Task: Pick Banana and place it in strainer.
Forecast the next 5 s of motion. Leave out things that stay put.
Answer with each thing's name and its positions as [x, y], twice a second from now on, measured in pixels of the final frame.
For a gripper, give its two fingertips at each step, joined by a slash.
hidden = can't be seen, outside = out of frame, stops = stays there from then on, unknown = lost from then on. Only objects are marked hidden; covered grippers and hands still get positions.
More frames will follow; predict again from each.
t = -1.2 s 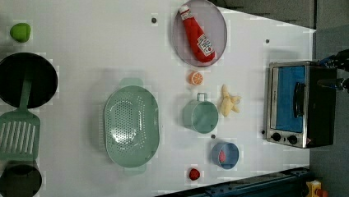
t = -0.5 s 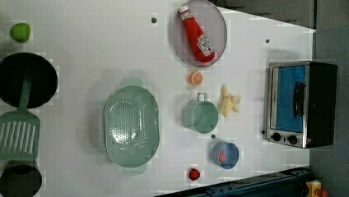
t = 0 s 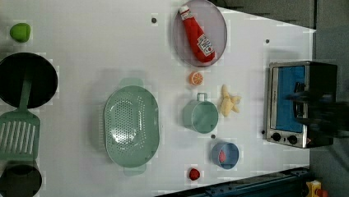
peeled plush banana: [228, 102] [228, 102] [228, 103] [230, 102] [234, 98] [239, 96] [282, 93] [272, 96] [195, 123] [149, 147] [128, 146]
black robot gripper: [286, 97]/[294, 120] [259, 100]/[268, 120] [232, 103]/[242, 120] [218, 103]/[228, 117] [222, 100]/[231, 112] [226, 98]/[234, 107] [267, 98]/[277, 107] [255, 105]/[264, 113] [174, 135]/[184, 142] [136, 149]/[147, 162] [137, 135]/[148, 158]

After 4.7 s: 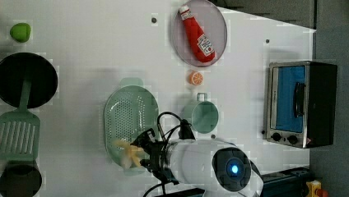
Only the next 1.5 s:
peeled plush banana: [129, 153] [127, 141] [127, 137] [127, 137]
black robot gripper: [130, 144]/[140, 162] [142, 127]/[155, 155] [211, 102]/[225, 132] [310, 93]/[327, 125]

